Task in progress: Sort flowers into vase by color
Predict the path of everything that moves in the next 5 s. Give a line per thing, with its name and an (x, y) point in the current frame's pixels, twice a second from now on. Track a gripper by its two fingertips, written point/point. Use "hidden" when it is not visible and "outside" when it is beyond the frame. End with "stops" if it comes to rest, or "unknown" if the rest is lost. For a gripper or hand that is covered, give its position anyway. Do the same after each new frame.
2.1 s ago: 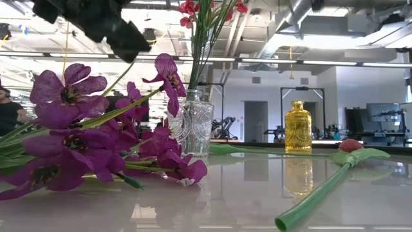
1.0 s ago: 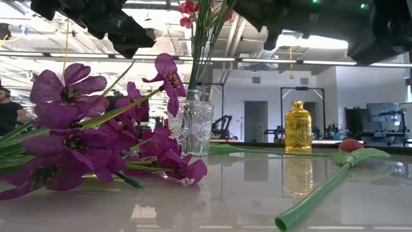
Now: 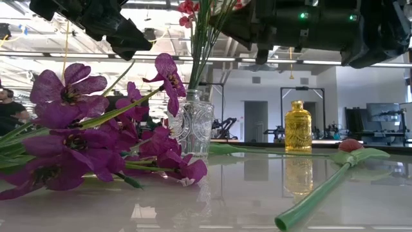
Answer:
clear glass vase: (192, 124) (198, 124) stops
robot's left gripper: (150, 46)/(142, 38) (150, 46)/(142, 38) (147, 50)/(140, 42) (142, 57)/(135, 49) (76, 110)/(74, 104) (17, 112)/outside (42, 86)/(12, 88) outside outside outside (23, 87)/(23, 87)
robot's right gripper: (213, 23)/(213, 23) (210, 36)/(210, 37) (209, 36)/(211, 40) (230, 44)/(232, 56) (266, 37)/(260, 53) (273, 37)/(264, 51) (272, 40)/(263, 53) (266, 40)/(260, 56) (265, 38)/(260, 55) (267, 42)/(261, 58) (267, 46)/(262, 61)

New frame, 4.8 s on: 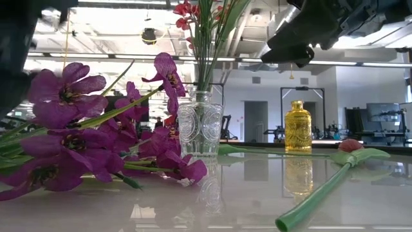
clear glass vase: (201, 124) (201, 124) (201, 124) (201, 124) (201, 124) (201, 124) (201, 124) (233, 126) (238, 126) (236, 126) (234, 126)
red flower bunch with grassy leaves: (206, 46) (206, 46) (206, 46) (206, 46) (206, 46) (206, 46) (206, 46) (234, 46) stops
red tulip: hidden hidden (127, 23) (153, 23) (169, 27) (176, 28) (178, 29) (178, 29) (183, 27) (196, 28) (203, 30)
robot's left gripper: outside outside outside outside outside outside outside (172, 6)/(172, 6) outside outside (191, 2)/(191, 2)
robot's right gripper: (268, 45)/(262, 60) (268, 45)/(262, 60) (266, 46)/(261, 61) (264, 43)/(260, 58) (263, 38)/(258, 55) (263, 39)/(258, 55) (262, 40)/(257, 55) (262, 38)/(257, 53) (266, 79)/(263, 89) (245, 99)/(246, 106) (245, 98)/(245, 105)

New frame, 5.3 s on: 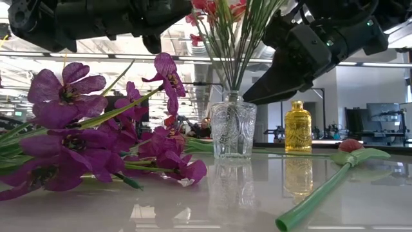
red tulip: (203, 32) (200, 35) (205, 40) (200, 49) (217, 49) stops
pink tulip: (248, 150) (248, 150) (248, 150) (248, 150) (248, 150) (248, 150) (248, 150) (248, 150) (248, 150) (251, 150) (265, 149)
robot's left gripper: (192, 7)/(192, 7) (193, 17)/(193, 17) (204, 36)/(204, 36) (201, 55)/(201, 55) (202, 52)/(202, 52) (168, 66)/(168, 66) (142, 62)/(142, 62) (141, 81)/(139, 80) (143, 84)/(140, 82) stops
robot's right gripper: (243, 98)/(244, 104) (236, 88)/(238, 96) (237, 90)/(239, 98) (229, 88)/(232, 98) (236, 88)/(236, 98) (231, 79)/(232, 90) (253, 77)/(251, 88) (290, 120)/(289, 123) (270, 143)/(272, 143) (278, 168)/(278, 165) (289, 150)/(289, 150)

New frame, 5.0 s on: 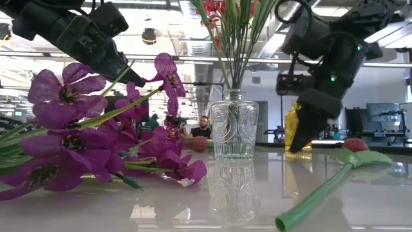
pink tulip: (265, 149) (271, 88) (274, 50) (272, 50) (268, 59) (270, 60) (274, 61) (280, 61) (290, 73) (299, 85) (299, 85)
yellow glass vase: (298, 127) (298, 127) (298, 127) (298, 127) (298, 127) (300, 127) (304, 127) (309, 127) stops
robot's left gripper: (144, 84)/(141, 82) (143, 85)/(141, 83) (145, 82)/(143, 80) (149, 76)/(147, 73) (152, 72)/(150, 69) (152, 72)/(151, 69) (152, 72)/(151, 69) (151, 73)/(151, 70) (151, 74)/(150, 71) (139, 92)/(138, 89) (146, 83)/(144, 81)
robot's right gripper: (289, 150)/(289, 150) (291, 98)/(291, 98) (286, 51)/(286, 51) (281, 64)/(281, 64) (275, 75)/(276, 75) (280, 75)/(281, 75) (285, 78)/(287, 78) (291, 78)/(294, 77) (297, 77)/(309, 72) (293, 30)/(305, 27) outside

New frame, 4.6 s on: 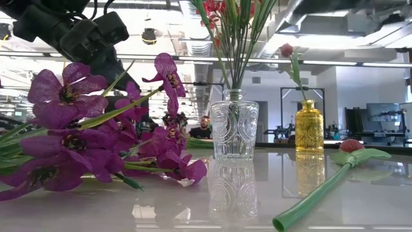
pink tulip: (336, 176) (336, 176) (336, 176) (336, 176) (336, 176) (336, 176) (335, 177) (357, 159) (343, 110) (328, 61) (313, 67)
robot's left gripper: (139, 92)/(138, 89) (147, 82)/(145, 80) (147, 81)/(144, 81) (141, 86)/(136, 84) (136, 92)/(129, 91) (133, 93)/(126, 92) (130, 97)/(123, 96) (129, 99)/(121, 98) (128, 101)/(121, 100) (135, 91)/(129, 89) (146, 82)/(142, 80)
robot's right gripper: (295, 15)/(306, 15) outside outside outside/(358, 1) (366, 96)/(375, 110) (326, 139)/(347, 143) (332, 179)/(354, 181) (370, 162)/(370, 162) (318, 56)/(318, 56) (301, 10)/(302, 10) (327, 30)/(327, 30)

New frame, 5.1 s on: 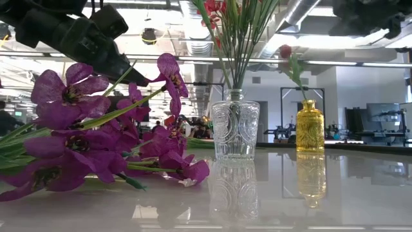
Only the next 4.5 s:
pink tulip: (310, 85) (351, 151) stops
robot's left gripper: (147, 83)/(144, 80) (148, 83)/(145, 81) (146, 85)/(143, 83) (140, 94)/(135, 93) (140, 93)/(136, 92) (141, 91)/(137, 90) (136, 99)/(131, 97) (136, 99)/(131, 98) (136, 99)/(132, 97) (133, 102)/(129, 100)
robot's right gripper: (330, 32)/(330, 32) (336, 57)/(336, 58) (405, 92)/(406, 92) (315, 6)/(314, 8) (327, 80)/(330, 81) (321, 114)/(332, 116) (327, 130)/(341, 131) (338, 144)/(353, 146) (347, 159)/(359, 158) (343, 144)/(343, 144)

